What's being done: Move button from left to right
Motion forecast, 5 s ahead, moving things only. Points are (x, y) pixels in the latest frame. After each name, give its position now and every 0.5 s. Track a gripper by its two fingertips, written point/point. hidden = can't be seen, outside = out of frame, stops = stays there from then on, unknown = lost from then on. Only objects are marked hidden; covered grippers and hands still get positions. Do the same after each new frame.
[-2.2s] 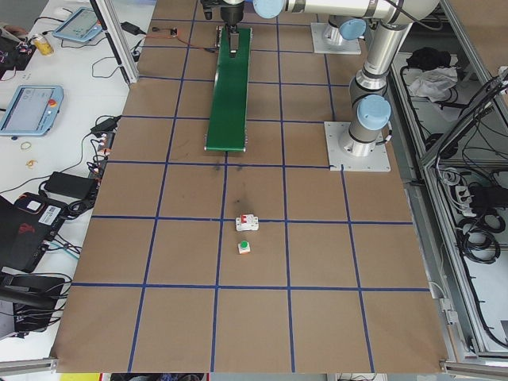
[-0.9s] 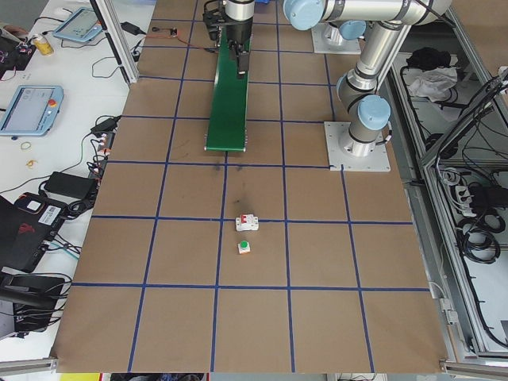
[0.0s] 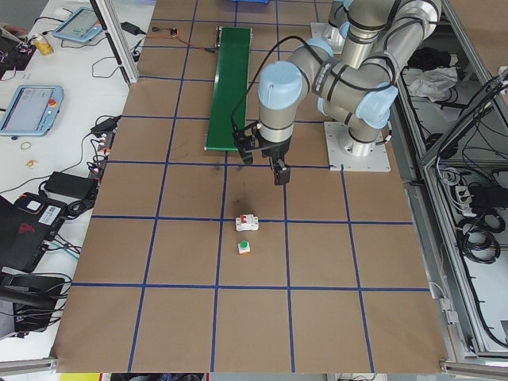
green push button with white base: (244, 248) (244, 248) (244, 248) (244, 248) (244, 248) (244, 248) (244, 248) (244, 248) (244, 248) (244, 241) (245, 209)
robot's left gripper: (280, 183)/(267, 158) (266, 249)/(259, 220) (236, 260)/(235, 231) (225, 253)/(224, 225) (237, 261)/(236, 234) (240, 262)/(238, 236) (243, 260)/(241, 234) (245, 260)/(243, 241) (246, 254)/(245, 249) (246, 251)/(246, 251) (253, 230)/(253, 230)

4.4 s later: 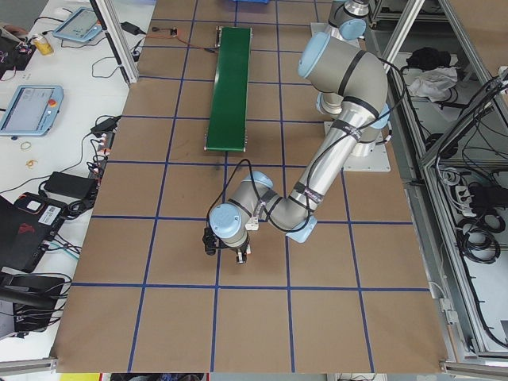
green push button with white base: (244, 248) (244, 216) (245, 185) (235, 159) (223, 135) (213, 115) (218, 120) (222, 123) (224, 126) (225, 128) hidden
robot's left gripper: (246, 251)/(246, 251) (252, 237)/(252, 237) (250, 193)/(250, 193) (247, 146)/(247, 146) (236, 116)/(236, 116) (213, 114)/(213, 114) (219, 120)/(219, 120) (222, 123)/(222, 123) (223, 125)/(223, 125) (236, 127)/(217, 125) (238, 127)/(216, 126)

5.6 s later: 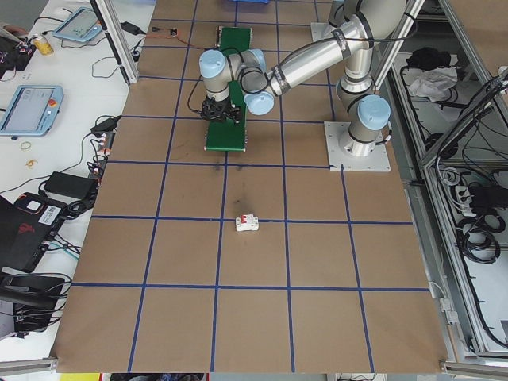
green push button with white base: hidden hidden (231, 87) (233, 78) (233, 69) (234, 60) (234, 52) (234, 47) hidden hidden hidden
robot's left gripper: (236, 126)/(215, 122) (229, 119)/(211, 108) (222, 81)/(212, 66) (229, 36)/(224, 19) (235, 28)/(230, 11) (235, 28)/(231, 12) (235, 28)/(231, 12) (235, 29)/(231, 12) (237, 28)/(233, 12) (240, 25)/(236, 9) (241, 29)/(237, 13)
robot's right gripper: outside (247, 12)/(244, 1) (237, 33)/(236, 22) (235, 38)/(237, 27) (236, 44)/(240, 33) (235, 51)/(239, 41) (237, 53)/(237, 52) (234, 41)/(234, 41) (232, 8)/(232, 8) outside outside

